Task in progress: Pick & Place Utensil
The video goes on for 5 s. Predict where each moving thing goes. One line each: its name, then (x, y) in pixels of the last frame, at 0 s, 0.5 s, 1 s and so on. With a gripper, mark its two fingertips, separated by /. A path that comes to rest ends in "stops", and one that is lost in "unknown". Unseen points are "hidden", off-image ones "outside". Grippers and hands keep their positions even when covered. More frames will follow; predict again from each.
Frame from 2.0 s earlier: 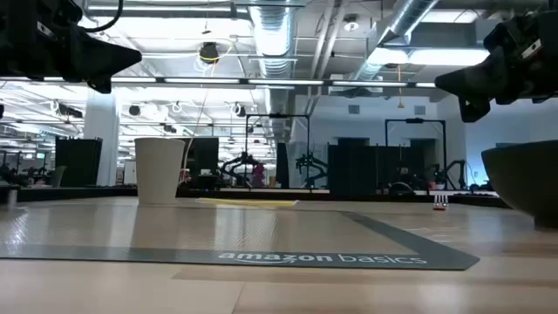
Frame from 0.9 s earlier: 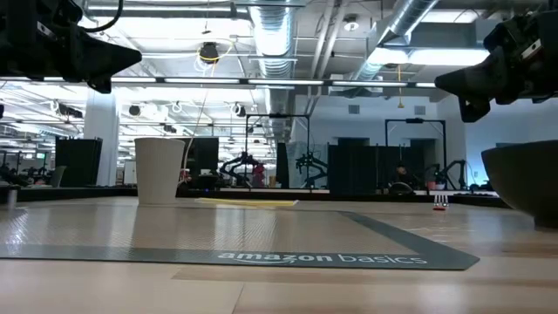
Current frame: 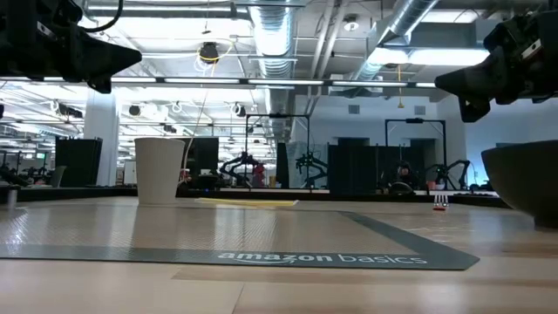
robot's left gripper: (139, 58)/(139, 57) (139, 58)/(139, 57) (139, 58)/(139, 57) (139, 58)/(139, 57) (139, 58)/(139, 57) (139, 58)/(139, 57) (139, 58)/(139, 57) (139, 58)/(139, 57) (140, 57)/(139, 55) (140, 54)/(139, 53) outside
robot's right gripper: (434, 83)/(434, 83) (434, 83)/(434, 83) (434, 83)/(434, 83) (434, 83)/(434, 83) (434, 83)/(434, 83) (434, 83)/(434, 83) (434, 83)/(434, 83) (434, 83)/(434, 83) (437, 48)/(436, 48) (435, 32)/(435, 33) outside

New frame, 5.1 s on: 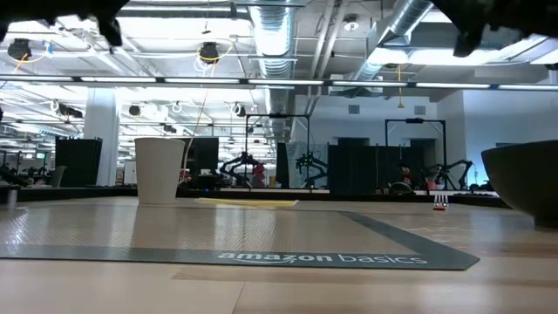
dark green bowl: (548, 184) (548, 184) (548, 184) (544, 184) (483, 150) (279, 26) (182, 69) (137, 132) (134, 149) (114, 162) (114, 162)
robot's left gripper: outside outside outside outside outside (186, 0)/outside outside stops
robot's right gripper: outside outside/(421, 17) (485, 107)/(484, 123) (507, 164)/(512, 172) (513, 168)/(514, 169) outside (168, 29)/(168, 29) (147, 131)/(147, 131) (150, 139)/(149, 141) (119, 116)/(123, 126) outside/(117, 6)

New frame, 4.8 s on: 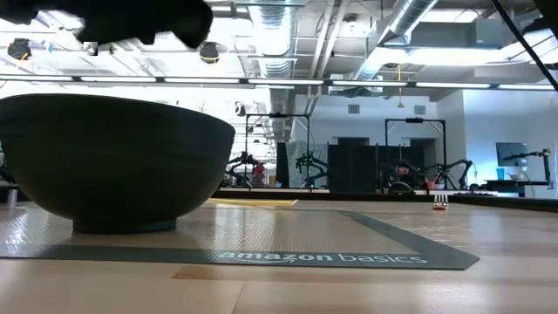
fork with red handle: (440, 203) (440, 203) (440, 203) (440, 203) (440, 203) (440, 203) (440, 203) (440, 203) (437, 203) (426, 195) (400, 160)
robot's right gripper: (72, 13)/(87, 42) outside/(202, 11) (287, 14)/(285, 21) (358, 30)/(359, 31) (426, 117)/(437, 116) (452, 164)/(467, 164) (437, 191)/(450, 191) (436, 210)/(449, 211) (434, 211)/(445, 212) (433, 209)/(434, 209) (399, 178)/(399, 178)

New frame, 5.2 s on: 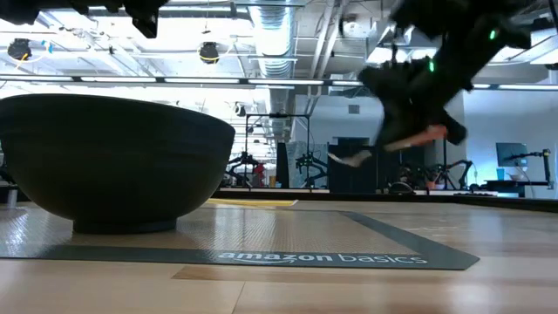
fork with red handle: (389, 147) (322, 43) (262, 16) (256, 60) (250, 105) (220, 124) (214, 133) stops
robot's left gripper: outside (97, 38)/(93, 35) (67, 116)/(66, 115) (67, 119)/(66, 119) (67, 119)/(66, 118) (67, 119)/(66, 119) (67, 120)/(66, 120) (67, 120)/(66, 119) (71, 105)/(70, 105) (85, 29)/(84, 28) outside
robot's right gripper: (369, 152)/(370, 152) (297, 44)/(297, 44) (252, 14)/(253, 16) (240, 85)/(240, 86) (229, 111)/(229, 113) (198, 130)/(199, 131) (184, 125)/(189, 134) (179, 111)/(186, 123) (229, 35)/(235, 47) outside outside

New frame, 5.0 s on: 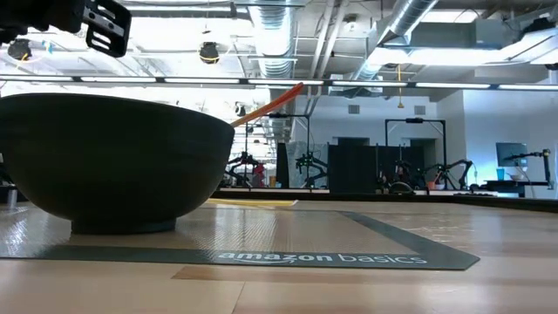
dark green bowl: (113, 162) (113, 162) (113, 162) (113, 162) (113, 162) (113, 162) (113, 162) (113, 162) (110, 161) (102, 160) (93, 158)
fork with red handle: (214, 133) (214, 133) (214, 133) (214, 133) (214, 133) (214, 133) hidden hidden hidden hidden (377, 221)
robot's left gripper: outside outside outside outside outside outside outside (62, 34)/(61, 33) (22, 86)/(21, 85) (62, 78)/(61, 77) (66, 68)/(65, 68)
robot's right gripper: outside outside outside outside outside outside outside (366, 84)/(366, 84) outside (197, 67)/(197, 67) (225, 30)/(225, 30)

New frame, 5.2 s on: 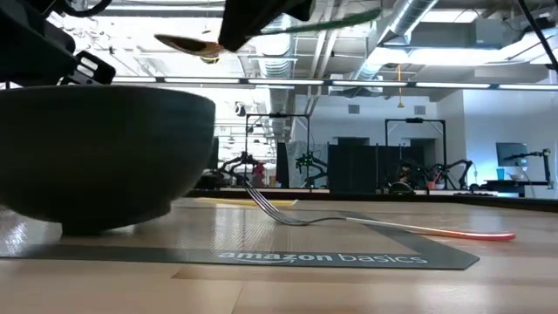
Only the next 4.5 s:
dark green bowl: (90, 157) (100, 159) (106, 160) stops
spoon with green handle: (268, 32) (238, 66) (217, 93) (211, 112) (204, 130) (201, 141) stops
robot's left gripper: (70, 61)/(69, 60) (69, 81)/(68, 80) (69, 109)/(68, 109) (68, 110)/(67, 109) (67, 111)/(66, 111) (66, 112)/(65, 112) (67, 110)/(66, 110) (71, 102)/(70, 102) (74, 97)/(73, 97) (83, 96)/(82, 95)
robot's right gripper: (228, 54)/(228, 54) (186, 89)/(187, 89) (193, 114)/(193, 114) (170, 143)/(170, 143) (146, 177)/(151, 182) (147, 84)/(155, 97) outside (426, 54)/(425, 56) (429, 81)/(429, 81) (352, 106)/(352, 107)

